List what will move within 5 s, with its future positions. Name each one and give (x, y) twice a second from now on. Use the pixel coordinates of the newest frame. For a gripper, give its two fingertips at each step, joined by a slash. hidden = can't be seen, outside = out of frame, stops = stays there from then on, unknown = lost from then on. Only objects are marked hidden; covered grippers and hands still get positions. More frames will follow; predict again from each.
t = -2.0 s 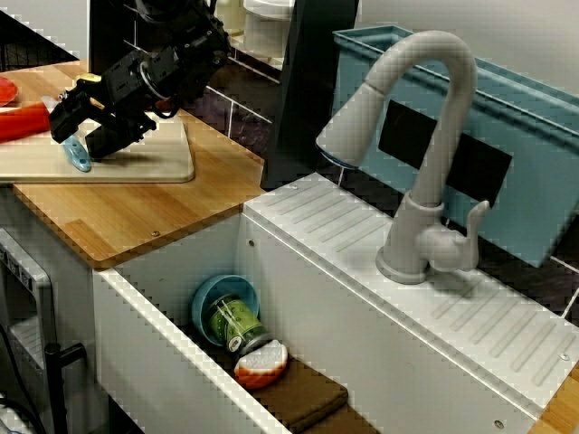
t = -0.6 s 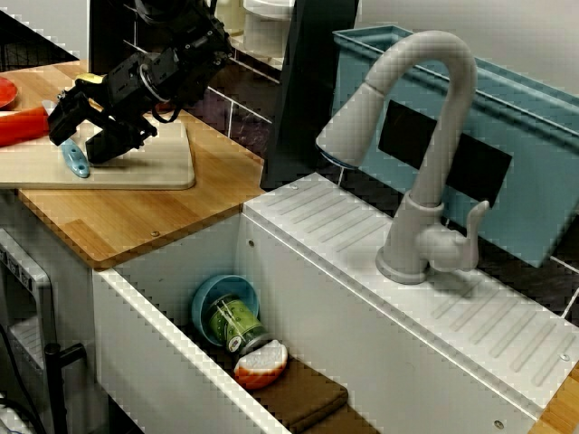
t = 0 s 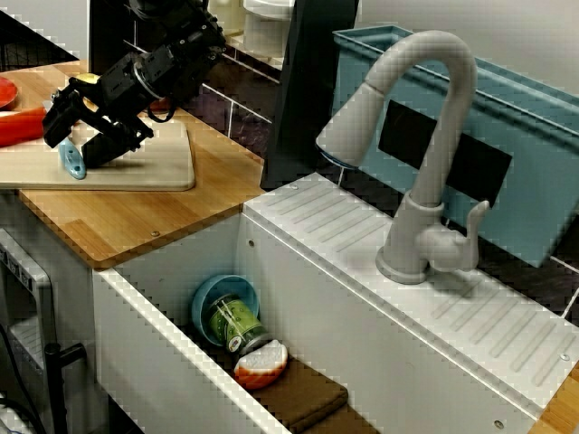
black robot gripper: (50, 144)/(88, 164) (46, 136)/(87, 158) (34, 133)/(80, 155) (22, 130)/(73, 151) (8, 125)/(64, 144) (5, 112)/(62, 125) (5, 101)/(61, 112) (1, 106)/(50, 121) (0, 113)/(40, 134) (0, 116)/(30, 139) (0, 118)/(20, 141)

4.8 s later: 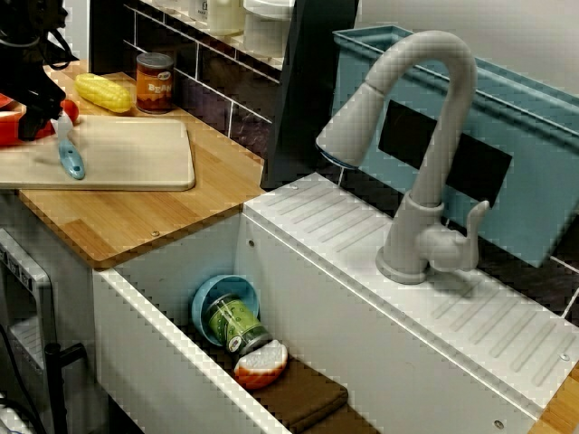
black robot gripper: (0, 116)/(24, 139) (0, 120)/(14, 144) (0, 120)/(6, 143) (0, 117)/(5, 139) (0, 112)/(5, 134) (0, 113)/(7, 136) (0, 113)/(10, 137) (0, 110)/(8, 132) (0, 110)/(7, 132) (0, 112)/(10, 134) (0, 113)/(12, 135)

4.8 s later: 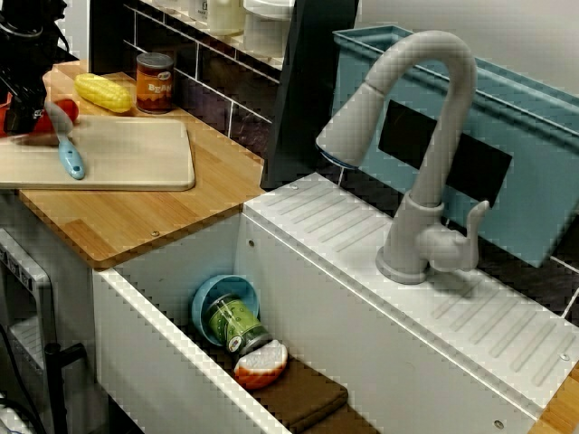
red toy sausage: (27, 118) (27, 118) (27, 118) (24, 118) (21, 118) (21, 116) (33, 108) (54, 111) (65, 114) (80, 115) (99, 122)
black robot gripper: (0, 111)/(12, 133) (0, 115)/(11, 138) (0, 119)/(11, 143) (0, 119)/(9, 139) (0, 119)/(7, 138) (0, 117)/(7, 136) (7, 110)/(21, 129) (25, 110)/(43, 131) (36, 112)/(55, 134) (49, 113)/(71, 135) (70, 119)/(93, 142)

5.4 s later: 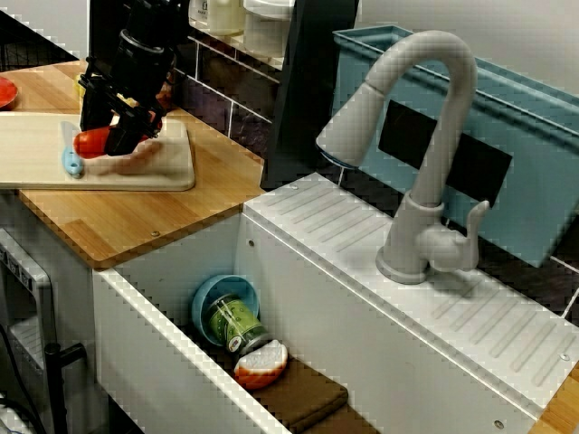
red toy sausage: (118, 135) (121, 139) (119, 147) (118, 150) (115, 148) (111, 145) (109, 143) stops
toy knife with blue handle: (71, 149) (70, 149) (69, 149) (69, 148) (68, 148) (66, 148) (64, 147) (62, 146) stops
black robot gripper: (90, 132)/(114, 154) (92, 136)/(118, 157) (86, 139)/(120, 164) (75, 144)/(114, 172) (60, 142)/(102, 169) (45, 137)/(88, 164) (29, 134)/(75, 161) (15, 133)/(62, 160) (0, 132)/(49, 159) (0, 124)/(42, 150) (0, 118)/(35, 143)

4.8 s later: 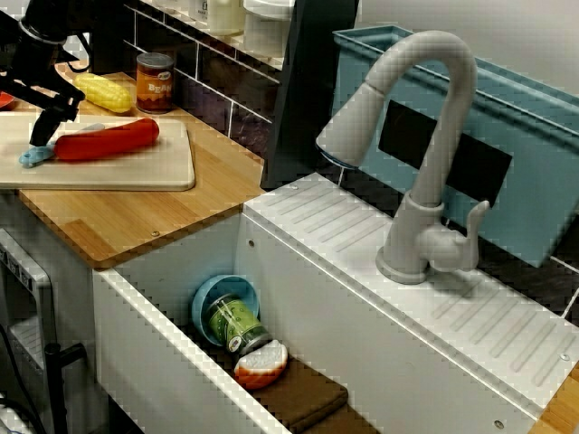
toy knife with blue handle: (60, 145) (60, 145) (60, 145) (57, 144) (52, 143) (49, 143) (47, 142) stops
black robot gripper: (0, 119)/(37, 144) (0, 116)/(33, 141) (0, 113)/(26, 137) (0, 120)/(22, 145) (0, 135)/(20, 160) (0, 140)/(23, 165) (0, 137)/(29, 162) (0, 135)/(36, 159) (9, 141)/(52, 163) (26, 141)/(68, 163) (37, 138)/(72, 160)

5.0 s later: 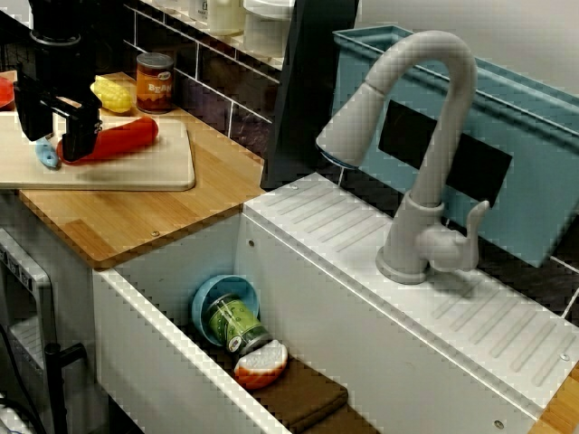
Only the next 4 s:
red toy sausage: (108, 142) (108, 142) (108, 142) (108, 142) (108, 142) (104, 141) (99, 134) (93, 126) (86, 118)
black robot gripper: (37, 138)/(72, 160) (43, 133)/(76, 154) (52, 129)/(84, 151) (64, 133)/(95, 156) (71, 137)/(104, 162) (78, 139)/(105, 161) (76, 134)/(100, 155) (70, 126)/(92, 147) (61, 119)/(84, 139)

